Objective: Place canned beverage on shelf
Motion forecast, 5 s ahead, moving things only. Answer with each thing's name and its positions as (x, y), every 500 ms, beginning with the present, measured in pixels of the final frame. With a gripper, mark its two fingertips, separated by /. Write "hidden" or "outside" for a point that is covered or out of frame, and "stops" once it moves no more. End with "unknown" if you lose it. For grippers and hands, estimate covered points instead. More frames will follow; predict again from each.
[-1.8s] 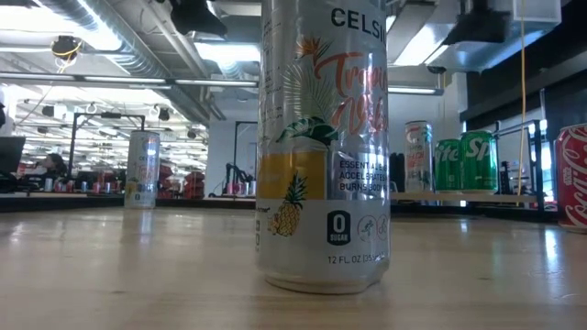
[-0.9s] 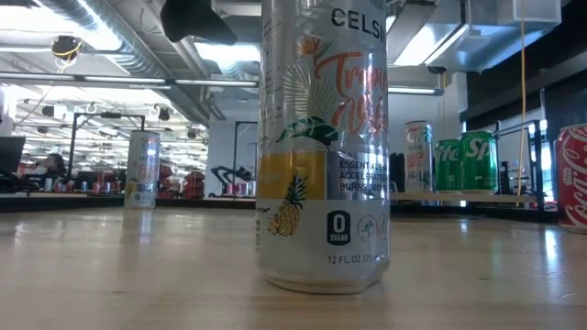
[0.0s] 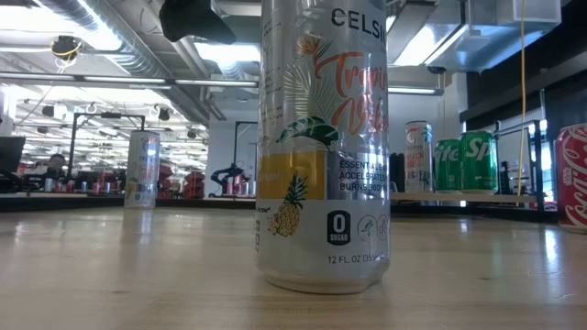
white Celsius can with pink band: hidden hidden (454, 89) (434, 99) (434, 125) (442, 150) stops
robot's left gripper: (235, 40)/outside (208, 23)/outside (147, 38)/outside (133, 45)/(120, 9) (136, 46)/(124, 12) (137, 46)/(122, 12) (137, 46)/(123, 12) (137, 46)/(123, 12) (154, 33)/outside (191, 17)/outside outside
robot's right gripper: outside outside (496, 21)/(514, 47) (423, 60)/(443, 66) (426, 102)/(445, 102) (427, 128)/(448, 127) (421, 130)/(446, 129) (416, 115)/(443, 115) (386, 64)/(410, 74) outside/(364, 14) outside

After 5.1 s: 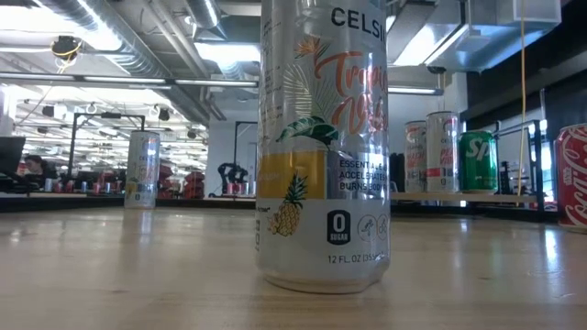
Celsius Tropical Vibe can: (324, 117) (324, 117) (321, 117) (316, 117) (313, 117) (306, 116) (313, 78) (351, 72) (368, 115) (374, 140) (379, 153)
robot's left gripper: outside (207, 104)/outside (232, 134)/(262, 44) (199, 168)/(226, 107) (154, 115)/outside (200, 119)/(220, 34) (171, 73)/outside outside (198, 4)/outside (203, 12)/outside (203, 12)/outside
robot's right gripper: outside outside/(431, 37) (378, 53)/(354, 116) outside/(387, 107) outside/(337, 11) outside/(281, 38) outside/(280, 23) (331, 8)/(341, 28) (348, 93)/(360, 98) (352, 117)/(362, 122) (357, 128)/(367, 132)

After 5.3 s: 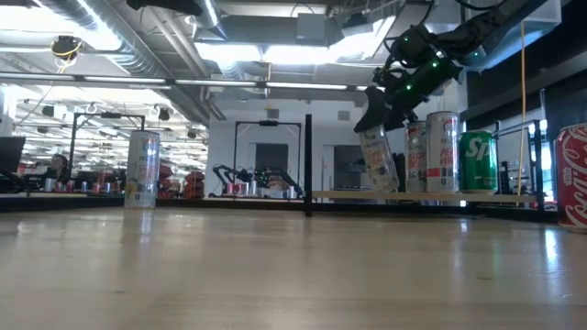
robot's left gripper: (203, 12)/outside (203, 12)/outside (203, 12)/outside (203, 12)/outside (203, 12)/outside (204, 10)/outside (204, 3)/outside (235, 17)/outside (168, 45)/(193, 27) (142, 91)/(165, 91) (137, 119)/(162, 119)
robot's right gripper: (356, 131)/(366, 134) (354, 130)/(369, 135) (358, 130)/(369, 134) (362, 126)/(375, 131) (364, 130)/(380, 134) (369, 107)/(384, 112) (409, 6)/(417, 40) (532, 13)/(526, 51) (504, 40)/(488, 74) (432, 93)/(441, 109) (412, 104)/(416, 119)

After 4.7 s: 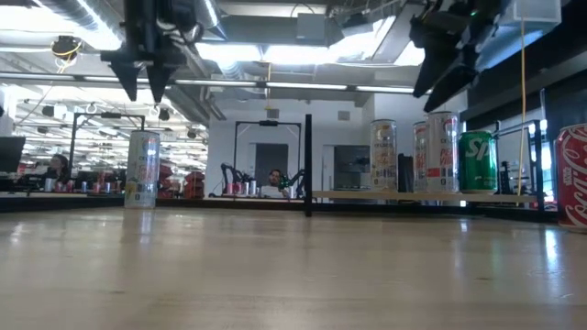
Celsius Tropical Vibe can: (142, 170) (142, 170) (142, 170) (146, 166) (179, 138) (237, 90) (321, 104) (376, 133) (385, 139) stops
robot's left gripper: (136, 101)/(159, 102) (135, 126)/(161, 127) (134, 139)/(159, 140) (135, 154)/(154, 154) (170, 122)/(184, 117) (227, 75)/(235, 57) (280, 74)/(297, 40) (343, 107)/(371, 75) (357, 102)/(386, 69) (361, 106)/(391, 77) (366, 104)/(407, 61)
robot's right gripper: (415, 97)/(425, 112) (413, 105)/(416, 119) (413, 105)/(415, 119) (412, 105)/(415, 119) (405, 95)/(411, 115) (400, 72)/(397, 98) (444, 78)/(432, 98) (460, 138)/(444, 158) (446, 183)/(427, 200) (434, 190)/(416, 208) (424, 185)/(406, 205)

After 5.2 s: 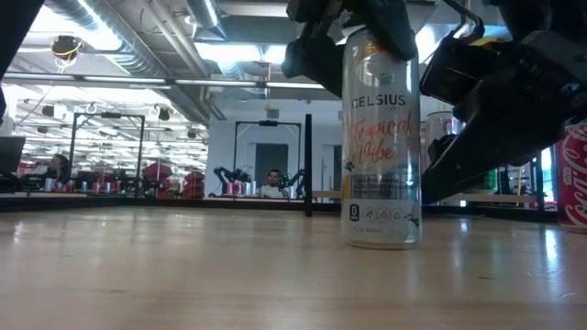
Celsius Tropical Vibe can: (382, 138) (382, 138) (381, 135) (384, 137) (389, 119) (394, 97) (397, 86) (394, 121) (391, 144) (391, 149) (392, 150)
robot's left gripper: (364, 103)/(405, 56) (302, 28)/outside (298, 134)/(313, 95) (326, 126)/(351, 81) (336, 123)/(363, 79) (332, 118)/(358, 75) (274, 41)/outside (270, 52)/(279, 17) (274, 50)/(282, 16) (280, 47)/(289, 12) (282, 45)/(291, 8)
robot's right gripper: (428, 185)/(409, 205) (439, 18)/(410, 75) (377, 23)/(363, 73) (375, 5)/(358, 61) (378, 25)/(361, 74) (367, 53)/(355, 92) (388, 31)/(383, 54) (378, 86)/(383, 93) (375, 117)/(380, 122) (374, 124)/(379, 130) (375, 124)/(382, 130)

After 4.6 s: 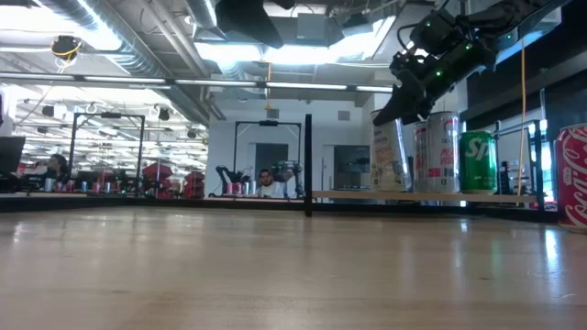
red Coca-Cola can: (583, 179) (583, 179) (583, 179) (583, 179) (584, 179) (584, 179) (585, 178) (490, 141) (426, 152) (422, 161) (419, 169)
robot's left gripper: (282, 45)/(291, 8) (282, 45)/(291, 8) (282, 45)/(291, 8) (281, 45)/(291, 7) (290, 29)/outside (290, 23)/outside (291, 22)/outside (284, 22)/outside (279, 25)/outside stops
robot's right gripper: (374, 125)/(380, 130) (374, 120)/(381, 126) (372, 108)/(379, 114) (402, 58)/(405, 73) (548, 45)/(551, 73) outside outside (509, 105)/(497, 123) (450, 119)/(421, 125) (446, 140)/(414, 141) (436, 131)/(394, 135)

